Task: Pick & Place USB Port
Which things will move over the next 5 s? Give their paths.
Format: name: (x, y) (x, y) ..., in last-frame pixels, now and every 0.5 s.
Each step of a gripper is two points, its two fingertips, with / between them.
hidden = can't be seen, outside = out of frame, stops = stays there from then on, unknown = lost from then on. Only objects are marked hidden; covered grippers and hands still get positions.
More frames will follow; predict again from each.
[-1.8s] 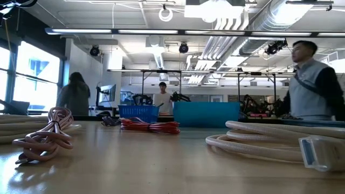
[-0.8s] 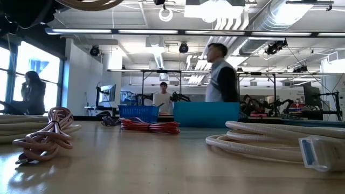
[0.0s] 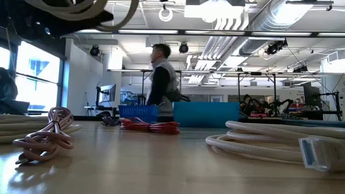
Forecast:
white coiled USB cable: (84, 6) (122, 29) (161, 52) (188, 70) (207, 89) (208, 102) (202, 105) (198, 107) (198, 109) stops
robot's left gripper: (114, 19)/(102, 25) (112, 47)/(103, 55) (110, 51)/(102, 60) (108, 56)/(99, 65) (108, 57)/(99, 66) (107, 59)/(98, 68) (106, 60)/(97, 70) (105, 62)/(95, 72) stops
robot's right gripper: outside outside (174, 30)/(174, 30) (197, 50)/(197, 50) (209, 68)/(209, 68) (210, 91)/(210, 91) (198, 97)/(200, 95) (207, 95)/(212, 90) (212, 96)/(216, 91) (222, 85)/(225, 81) (224, 59)/(227, 60)

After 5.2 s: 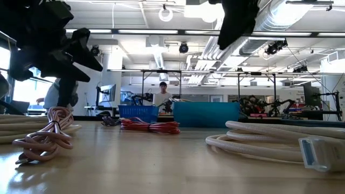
robot's left gripper: (102, 67)/(90, 77) (108, 48)/(95, 55) (107, 48)/(94, 55) (104, 55)/(89, 61) (103, 57)/(88, 62) (99, 62)/(83, 68) (92, 62)/(70, 66) (89, 59)/(64, 65) (103, 58)/(82, 65) (132, 76)/(114, 89) (144, 89)/(127, 98)
robot's right gripper: (219, 46)/(221, 50) outside/(193, 7) (191, 11)/(192, 16) (176, 15)/(178, 19) (177, 6)/(179, 10) (173, 9)/(175, 12) (173, 5)/(173, 11) (174, 16)/(175, 21) (174, 19)/(175, 24) (195, 10)/(196, 13) outside

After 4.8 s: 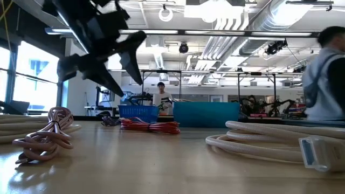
red cable bundle: (150, 126) (150, 126) (150, 126) (145, 110) (140, 94) (133, 81) (130, 82) (130, 91) (133, 103) (134, 106) (136, 109)
robot's left gripper: (142, 84)/(125, 95) (147, 104)/(131, 111) (150, 125)/(132, 131) (149, 128)/(147, 128) (134, 97)/(133, 98) (131, 67)/(131, 67) (127, 78)/(127, 78) (129, 87)/(129, 87) (134, 101)/(134, 101) (142, 100)/(141, 100) (147, 100)/(141, 102)
robot's right gripper: outside outside outside outside/(229, 2) (232, 2)/(234, 6) (233, 4)/(235, 8) (234, 5)/(236, 8) (234, 6)/(236, 9) stops

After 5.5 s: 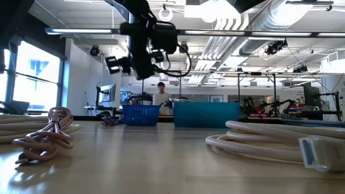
pink cable bundle: (46, 137) (46, 137) (46, 137) (46, 137) (46, 137) (49, 138) (60, 140) (77, 139) (95, 140) stops
cream coiled cable: (28, 129) (28, 129) (28, 129) (28, 129) (28, 129) (28, 130) (32, 130) (61, 119) (111, 85) (139, 5) hidden
robot's left gripper: (138, 70)/(130, 72) (101, 70)/(92, 69) (72, 68)/(61, 65) (31, 95)/(11, 93) (44, 98)/(27, 98) (36, 112)/(19, 115) (36, 133)/(29, 135) (94, 128)/(94, 128) (147, 83)/(146, 83) outside outside
robot's right gripper: (236, 9)/(238, 12) (246, 6)/(248, 9) outside outside outside outside outside outside outside outside outside

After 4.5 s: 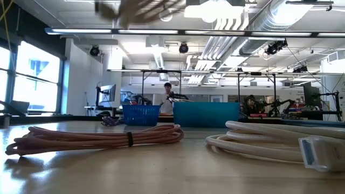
cream coiled cable: (139, 5) hidden hidden (113, 1) (112, 1) (110, 1) (113, 2) (114, 2) (118, 2) (128, 5) (153, 25)

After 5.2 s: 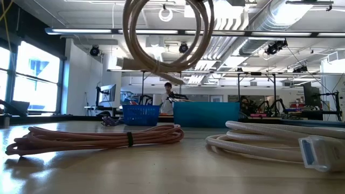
cream coiled cable: (167, 37) (174, 58) (182, 73) (188, 79) (193, 83) (196, 86) (199, 89) (201, 93) (200, 99) (199, 104) (198, 108)
robot's left gripper: outside outside (100, 10)/(95, 14) (98, 12)/(93, 15) (98, 12)/(93, 15) (98, 12)/(93, 15) stops
robot's right gripper: outside (197, 42)/(197, 41) (192, 57)/(192, 57) (198, 66)/(199, 66) (202, 70)/(205, 69) (206, 71)/(212, 68) (207, 72)/(214, 69) (208, 77)/(214, 75) (208, 80)/(215, 79) (213, 78)/(219, 75) (202, 78)/(207, 80)

